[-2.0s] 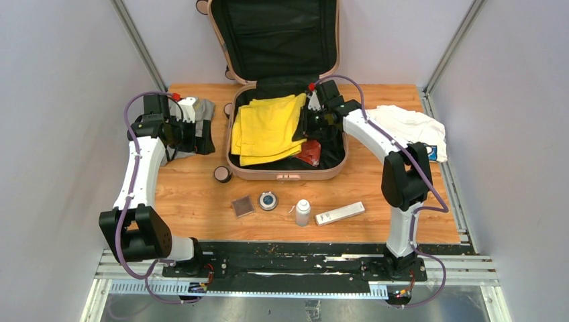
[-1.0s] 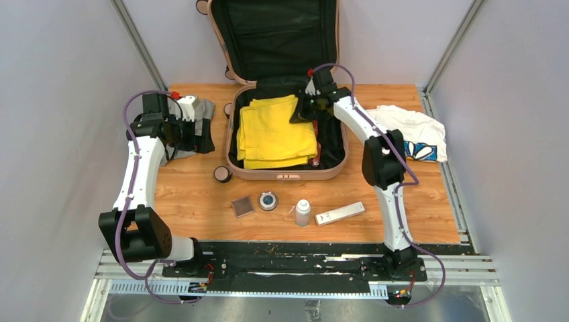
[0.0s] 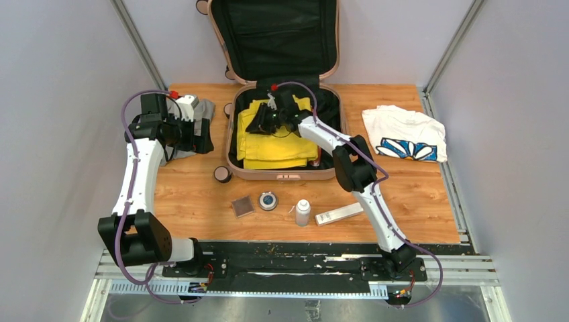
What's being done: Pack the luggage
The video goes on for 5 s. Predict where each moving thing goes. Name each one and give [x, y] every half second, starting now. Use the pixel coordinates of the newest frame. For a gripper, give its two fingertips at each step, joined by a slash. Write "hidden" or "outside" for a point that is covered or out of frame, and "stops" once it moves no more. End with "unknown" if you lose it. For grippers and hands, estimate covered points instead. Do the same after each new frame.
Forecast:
white T-shirt with blue flower print: [405, 133] [405, 133] [405, 133] [405, 133] [405, 133] [405, 132] [399, 132] [397, 133] [371, 124] [328, 113] [295, 122]
robot's right gripper: [247, 131]/[251, 132] [262, 115]/[279, 122] [369, 100]/[392, 112] [367, 125]/[389, 132] [373, 133]/[393, 140] [381, 136]/[387, 139] [377, 134]/[378, 136] [377, 125]/[378, 127] [360, 113]/[361, 114] [305, 101]/[306, 102] [266, 119]/[267, 121]

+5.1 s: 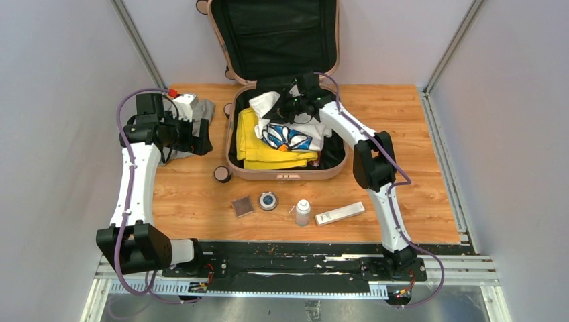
white T-shirt with blue flower print: [291, 124] [284, 122] [274, 131] [275, 132] [277, 129] stops
robot's left gripper: [188, 141]/[212, 147] [188, 142]/[211, 148] [188, 142]/[211, 148] [187, 142]/[211, 148] [187, 143]/[211, 149] [185, 144]/[209, 151] [185, 144]/[209, 151] [186, 146]/[210, 152] [194, 143]/[216, 150] [228, 129]/[248, 141] [240, 124]/[259, 139]
robot's right gripper: [264, 119]/[265, 121] [256, 118]/[258, 119] [249, 132]/[257, 137] [247, 115]/[251, 118] [246, 122]/[246, 122] [248, 113]/[249, 114] [248, 113]/[249, 113] [257, 111]/[258, 112] [277, 95]/[286, 103] [308, 108]/[314, 114] [316, 103]/[326, 111]

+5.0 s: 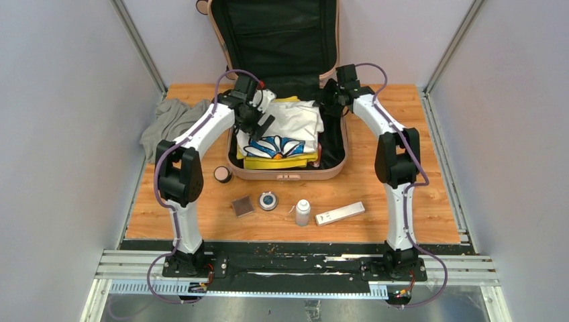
small pastel bottle with white cap: [302, 213] [302, 213] [302, 213] [302, 213] [302, 213] [302, 213] [302, 213] [302, 213] [302, 213] hidden [327, 156]
robot's left gripper: [240, 124]/[259, 138] [239, 123]/[257, 138] [234, 126]/[252, 142] [232, 116]/[250, 134] [232, 131]/[249, 148] [210, 110]/[233, 126] [173, 147]/[200, 156] [175, 158]/[201, 165] stops
robot's right gripper: [315, 105]/[325, 112] [311, 107]/[314, 109] [313, 136]/[319, 140] [297, 137]/[301, 139] [296, 144]/[308, 151] [311, 164]/[333, 163] [310, 212]/[332, 199] [306, 211]/[329, 198] [296, 213]/[315, 201] [298, 210]/[309, 203] [326, 149]/[340, 147]

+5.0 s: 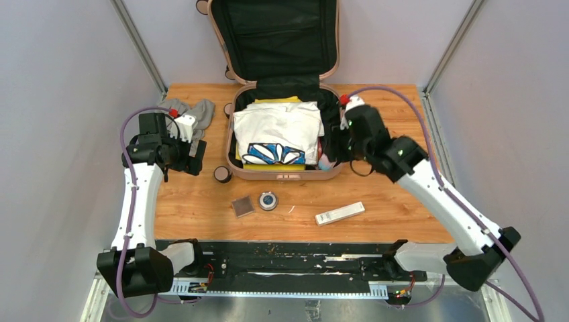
small pastel bottle with white cap: [327, 157] [330, 138] [329, 124] [326, 118] stops
long white box: [340, 213] [340, 213] [340, 213] [340, 213] [340, 213] [340, 213] [340, 213] [340, 213] [345, 208] [343, 177] [337, 134]
robot's right gripper: [324, 152]/[338, 149] [325, 129]/[338, 128] [324, 119]/[336, 118] [317, 121]/[338, 120] [325, 117]/[338, 117] [341, 139]/[366, 144] [340, 205]/[364, 218] [333, 205]/[353, 219] [344, 207]/[346, 208] [354, 143]/[355, 143] [335, 112]/[335, 112]

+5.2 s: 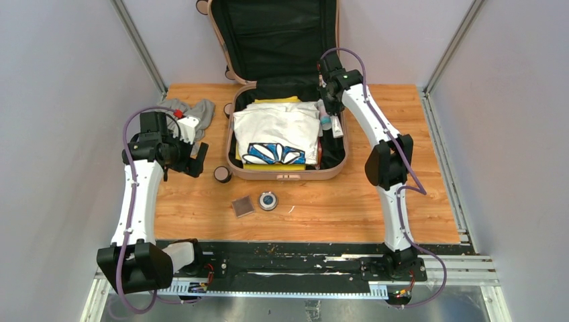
round white jar with dark blue label: [268, 201] [268, 201] hidden hidden hidden hidden hidden hidden hidden [325, 145] [325, 146]
robot's right gripper: [335, 114]/[335, 114] [331, 114]/[347, 111] [322, 120]/[342, 115] [270, 214]/[288, 193] [263, 217]/[281, 198] [261, 210]/[276, 194] [264, 209]/[276, 197] [279, 170]/[295, 159] [321, 149]/[338, 146] [317, 148]/[333, 145] [313, 142]/[338, 139]

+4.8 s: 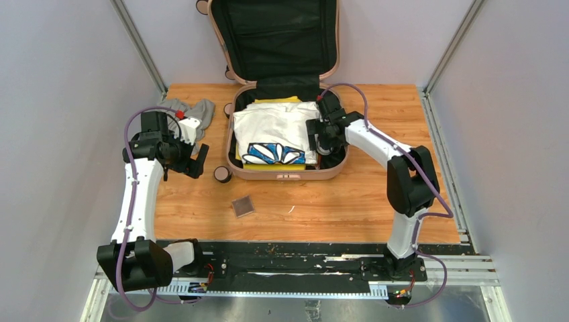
square brown compact: [243, 206] [243, 206] [243, 206] hidden hidden hidden hidden [317, 156] [326, 160] stops
robot's left gripper: [178, 161]/[202, 171] [178, 161]/[202, 171] [177, 161]/[202, 170] [176, 160]/[202, 170] [176, 160]/[201, 170] [175, 158]/[201, 168] [176, 158]/[201, 168] [176, 158]/[201, 168] [176, 158]/[201, 168] [186, 164]/[209, 171] [197, 171]/[218, 175]
robot's right gripper: [314, 148]/[337, 145] [274, 169]/[297, 154] [239, 219]/[259, 201] [237, 218]/[257, 202] [232, 215]/[252, 201] [235, 210]/[250, 200] [251, 184]/[268, 174] [311, 150]/[330, 148] [312, 153]/[337, 151] [340, 59]/[362, 63] [331, 54]/[347, 55]

